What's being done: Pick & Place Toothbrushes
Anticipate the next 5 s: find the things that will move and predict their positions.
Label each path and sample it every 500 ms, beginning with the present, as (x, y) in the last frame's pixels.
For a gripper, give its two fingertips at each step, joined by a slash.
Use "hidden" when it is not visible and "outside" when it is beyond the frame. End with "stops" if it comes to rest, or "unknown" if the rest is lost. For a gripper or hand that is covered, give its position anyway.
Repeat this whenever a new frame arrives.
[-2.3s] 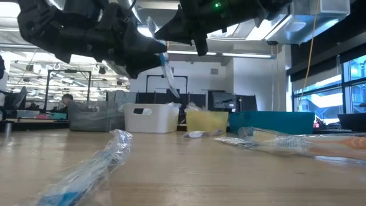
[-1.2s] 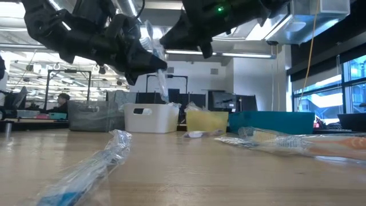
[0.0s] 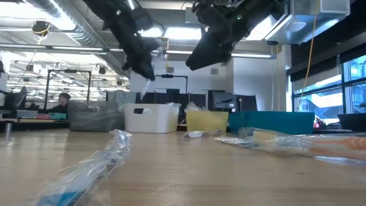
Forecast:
wrapped blue toothbrush: (152, 73) (154, 92) (154, 96) (154, 103) (154, 109) stops
wrapped purple toothbrush: (203, 134) (203, 134) (203, 134) (203, 134) (203, 134) (203, 134) (203, 134) (202, 134) (204, 134) (206, 135) (222, 122)
robot's left gripper: (153, 80)/(153, 79) (154, 101)/(155, 101) (152, 106)/(153, 105) (152, 112)/(154, 111) (150, 102)/(154, 100) (149, 92)/(153, 89) (142, 88)/(143, 82) (131, 99)/(130, 92) (125, 103)/(124, 97) stops
robot's right gripper: (187, 65)/(191, 69) (194, 72)/(196, 75) (195, 73)/(196, 75) (200, 78)/(200, 79) (204, 97)/(201, 94) (205, 106)/(200, 102) (202, 122)/(195, 116) (200, 138)/(194, 131) (200, 138)/(197, 136) (199, 138)/(198, 138) (210, 132)/(209, 132)

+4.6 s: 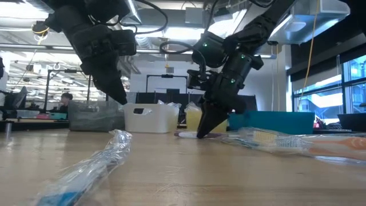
wrapped purple toothbrush: (206, 135) (226, 119) (247, 103) (263, 88) hidden hidden hidden hidden hidden hidden hidden
robot's left gripper: (125, 103)/(124, 97) (124, 103)/(122, 97) (124, 102)/(120, 97) (140, 92)/(133, 87) (144, 95)/(134, 91) (149, 84)/(133, 81) (150, 77)/(132, 75) (150, 75)/(132, 72) (151, 73)/(133, 70) (146, 103)/(121, 103) (137, 113)/(102, 114)
robot's right gripper: (198, 138)/(198, 138) (210, 128)/(210, 128) (227, 106)/(227, 106) (238, 80)/(238, 81) (245, 81)/(245, 81) (247, 108)/(248, 108) (252, 120)/(253, 120) (251, 121)/(256, 121) (242, 107)/(249, 109) (236, 90)/(241, 92) (237, 86)/(241, 89)

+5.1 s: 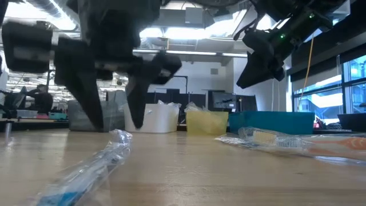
wrapped blue toothbrush: (89, 173) (95, 173) (121, 173) (146, 171) (147, 167) (146, 121) (166, 78) (177, 70) (175, 73) (162, 84) (157, 98)
robot's left gripper: (135, 123)/(100, 125) (133, 144)/(103, 148) (118, 147)/(99, 147) (94, 149)/(86, 149) (83, 150)/(75, 149) (79, 127)/(73, 126) (119, 97)/(116, 96) (145, 90)/(144, 90) (149, 89)/(150, 89) (143, 97)/(144, 97) (143, 109)/(145, 109)
robot's right gripper: (238, 86)/(241, 88) (238, 85)/(241, 87) (238, 85)/(240, 87) (239, 85)/(240, 87) (250, 93)/(251, 93) (267, 95)/(268, 96) (274, 90)/(274, 90) (268, 82)/(268, 82) (256, 67)/(257, 70) (253, 63)/(254, 66) (252, 62)/(252, 63)

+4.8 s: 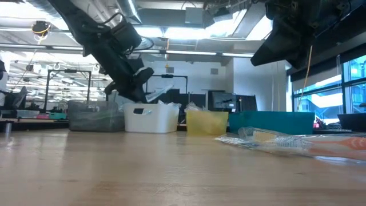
wrapped blue toothbrush: (157, 95) (158, 102) (158, 105) (160, 107) (159, 108) (159, 108) (159, 108) (159, 108) (159, 108) (157, 109) (156, 109)
robot's left gripper: (144, 103)/(146, 103) (147, 112)/(148, 112) (146, 113)/(149, 113) (147, 111)/(152, 110) (148, 95)/(154, 92) (144, 98)/(143, 97) (144, 102)/(144, 102) (151, 114)/(151, 114) (158, 109)/(158, 109) (162, 107)/(162, 107) (166, 112)/(166, 112)

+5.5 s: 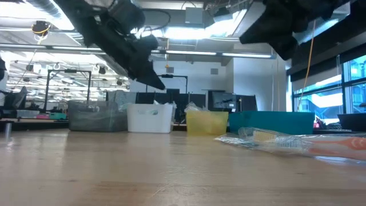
wrapped orange toothbrush: (315, 144) (315, 144) (315, 144) (315, 144) (315, 144) (316, 144) (316, 144) (327, 142) (324, 133) (286, 105) (243, 99)
robot's left gripper: (165, 90)/(165, 90) (146, 87)/(146, 87) (134, 92)/(134, 92) (125, 101)/(125, 101) (126, 101)/(126, 101) (126, 101)/(126, 101) (125, 101)/(125, 101) (125, 101)/(125, 101) (123, 103)/(123, 103) stops
robot's right gripper: (241, 42)/(242, 43) (242, 21)/(242, 21) (277, 64)/(277, 65) (288, 110)/(291, 111) (268, 119)/(282, 125) (268, 139)/(283, 142) (293, 145)/(302, 145) (304, 145)/(305, 145) (302, 136)/(304, 137) (255, 101)/(256, 101) (212, 87)/(214, 88)

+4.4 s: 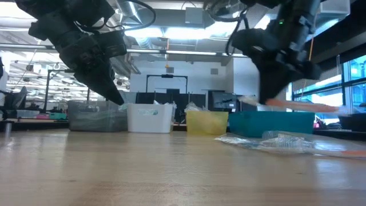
wrapped orange toothbrush: (295, 106) (252, 100) (216, 94) (209, 88) (207, 87) (207, 99) (207, 111) (206, 114) stops
robot's left gripper: (122, 104)/(122, 104) (122, 104)/(122, 104) (121, 104)/(121, 104) (121, 104)/(121, 104) (121, 104)/(121, 104) (121, 104)/(121, 104) (119, 105)/(119, 105) (119, 105)/(119, 105) (119, 106)/(118, 106) (119, 106)/(118, 106) (115, 108)/(115, 108)
robot's right gripper: (265, 105)/(266, 106) (219, 91)/(220, 91) (204, 82)/(205, 82) (201, 71)/(202, 72) (199, 61)/(201, 61) (200, 85)/(201, 85) (202, 100)/(203, 100) (203, 106)/(205, 107) (200, 106)/(205, 107) (206, 96)/(214, 98) (210, 97)/(214, 98)

